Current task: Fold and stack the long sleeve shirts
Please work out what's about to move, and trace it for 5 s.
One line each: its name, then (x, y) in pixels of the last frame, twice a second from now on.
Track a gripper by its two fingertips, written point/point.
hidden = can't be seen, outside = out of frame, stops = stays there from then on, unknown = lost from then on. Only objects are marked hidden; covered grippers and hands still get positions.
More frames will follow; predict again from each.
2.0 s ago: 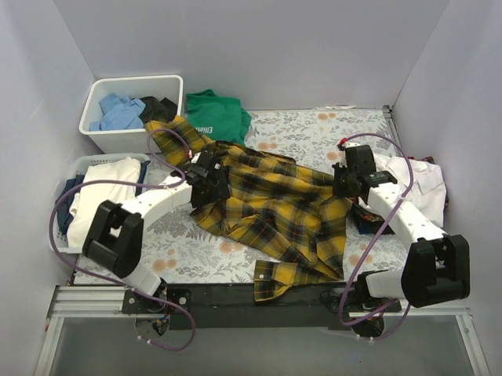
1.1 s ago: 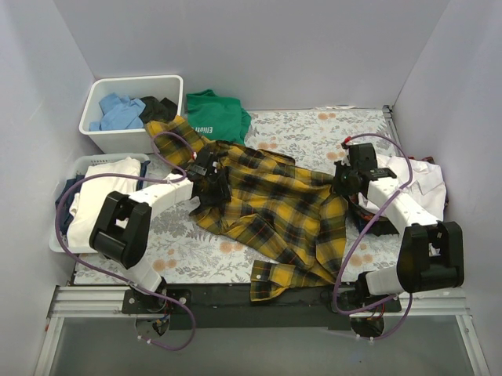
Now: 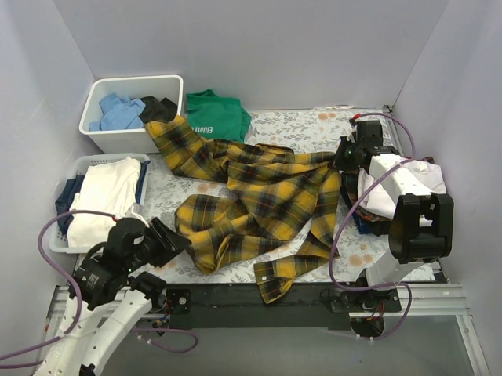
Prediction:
yellow plaid shirt: (255, 201) (256, 201) (256, 202) (256, 202) (254, 200) (243, 193) (238, 198) (238, 200) (238, 200) (238, 200) (245, 189)
robot's left gripper: (182, 248)/(190, 240) (176, 241)/(195, 226) (182, 196)/(200, 185) (196, 200)/(207, 195) (198, 173)/(200, 172) (152, 124)/(153, 123) (157, 151)/(159, 150) (159, 158)/(160, 158) (163, 159)/(165, 158) stops
robot's right gripper: (330, 165)/(330, 165) (339, 166)/(339, 166) (336, 171)/(336, 171) (334, 171)/(334, 171) (335, 171)/(335, 171) (340, 157)/(340, 157) (337, 219)/(342, 220) (327, 172)/(342, 174) (298, 163)/(312, 163) (290, 171)/(302, 169) (299, 172)/(299, 172)

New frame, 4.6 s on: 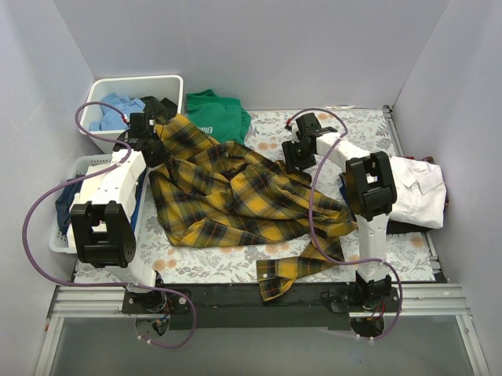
yellow plaid shirt: (238, 200) (247, 187) (255, 174) (263, 158) (267, 137) (270, 160) (268, 138) (291, 73) (261, 149) (246, 193) (246, 193)
robot's left gripper: (164, 160)/(166, 159) (164, 157)/(166, 156) (145, 125)/(147, 123) (131, 93)/(133, 91) (106, 78)/(108, 76) (48, 46)/(51, 44) (117, 43)/(119, 42) (99, 19)/(101, 18) (113, 44)/(115, 42) (157, 153)/(170, 141) (180, 164)/(197, 155)
robot's right gripper: (288, 172)/(300, 169) (307, 167)/(307, 167) (349, 128)/(349, 128) (374, 113)/(374, 113) (405, 80)/(405, 80) (487, 54)/(487, 54) (397, 31)/(397, 31) (438, 3)/(438, 3) (408, 54)/(408, 54) (344, 144)/(355, 148) (320, 141)/(336, 141)

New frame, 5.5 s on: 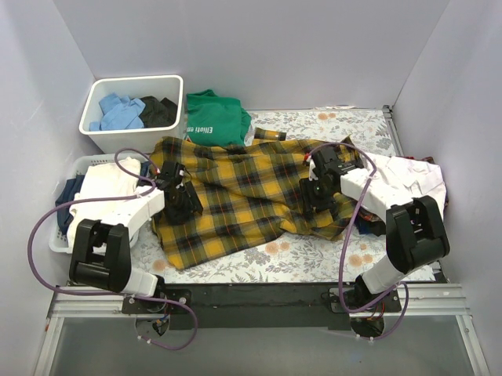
yellow plaid shirt: (246, 193) (247, 197) (249, 200) (249, 200) (249, 203) (249, 191) (248, 191) (248, 191) (248, 191) (248, 183) (251, 179)
robot's left gripper: (183, 222)/(201, 213) (175, 230)/(190, 220) (178, 207)/(180, 205) (177, 192)/(190, 183) (178, 200)/(193, 191) (178, 181)/(195, 174) (167, 181)/(184, 172) (169, 194)/(187, 184) (175, 194)/(190, 187) (174, 194)/(190, 186) (172, 186)/(191, 178)
robot's right gripper: (305, 212)/(316, 211) (311, 247)/(321, 246) (302, 190)/(313, 188) (293, 194)/(303, 192) (299, 213)/(309, 212) (292, 181)/(301, 181) (306, 150)/(320, 149) (329, 178)/(345, 178) (335, 187)/(335, 187) (338, 142)/(338, 142) (339, 126)/(352, 129)

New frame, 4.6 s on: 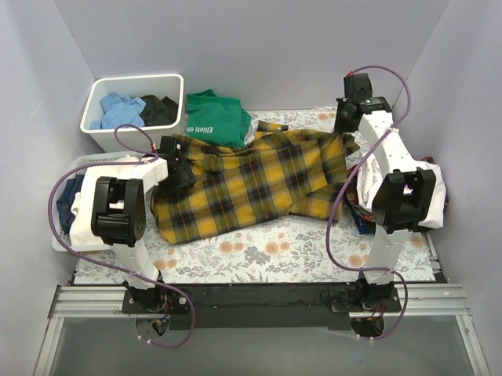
yellow plaid shirt: (248, 181) (251, 179) (255, 177) (255, 177) (255, 177) (255, 177) (257, 176) (258, 176) (253, 178) (249, 179) (248, 179)
robot's left gripper: (173, 194)/(190, 186) (173, 185)/(192, 177) (176, 225)/(195, 212) (178, 245)/(193, 232) (184, 248)/(195, 238) (181, 228)/(183, 227) (171, 222)/(173, 220) (170, 222)/(172, 221) (170, 222)/(171, 221) (163, 230)/(165, 228) (169, 208)/(171, 206)
robot's right gripper: (342, 130)/(342, 130) (338, 125)/(352, 128) (328, 154)/(343, 156) (320, 190)/(334, 192) (320, 190)/(333, 192) (327, 205)/(341, 208) (327, 219)/(347, 222) (329, 216)/(333, 216) (336, 220)/(336, 220) (337, 221)/(337, 221) (326, 192)/(326, 192)

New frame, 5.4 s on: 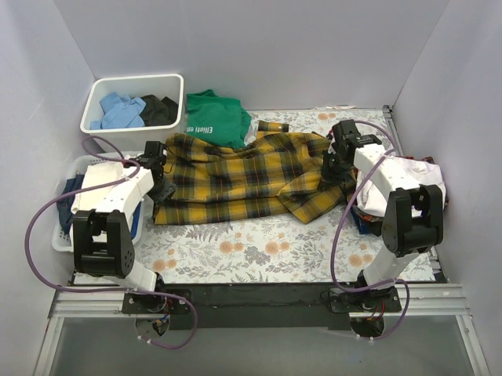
yellow plaid shirt: (251, 178) (251, 176) (251, 176) (251, 176) (251, 176) (249, 175) (242, 171) (248, 167) stops
robot's left gripper: (163, 202)/(168, 198) (162, 191)/(175, 180) (165, 175)/(180, 163) (192, 198)/(209, 188) (190, 212)/(206, 202) (190, 210)/(206, 201) (189, 207)/(205, 199) (187, 204)/(202, 196) stops
robot's right gripper: (321, 187)/(321, 187) (321, 179)/(326, 180) (323, 161)/(336, 164) (324, 193)/(337, 195) (310, 216)/(322, 215) (314, 208)/(316, 208) (314, 186)/(314, 186) (302, 148)/(302, 148) (288, 152)/(295, 152) (315, 160)/(327, 159) (312, 172)/(323, 171)

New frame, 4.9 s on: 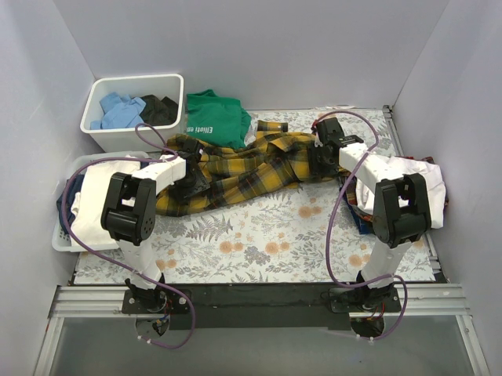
yellow plaid shirt: (248, 168) (246, 167) (247, 168) (251, 176) stops
robot's left gripper: (187, 203)/(202, 195) (186, 203)/(202, 195) (186, 203)/(202, 195) (186, 203)/(201, 195) (183, 211)/(199, 203) (183, 206)/(200, 197) (184, 192)/(203, 183) (226, 171)/(247, 167) (275, 174)/(294, 175) (285, 168)/(305, 168) (303, 173)/(321, 174)
robot's right gripper: (312, 175)/(323, 174) (313, 166)/(315, 166) (319, 165)/(319, 165) (333, 180)/(333, 180) (337, 190)/(337, 190) (317, 164)/(317, 164) (300, 132)/(301, 133) (306, 124)/(321, 129) (320, 147)/(335, 151) (324, 153)/(339, 157) (326, 152)/(341, 156)

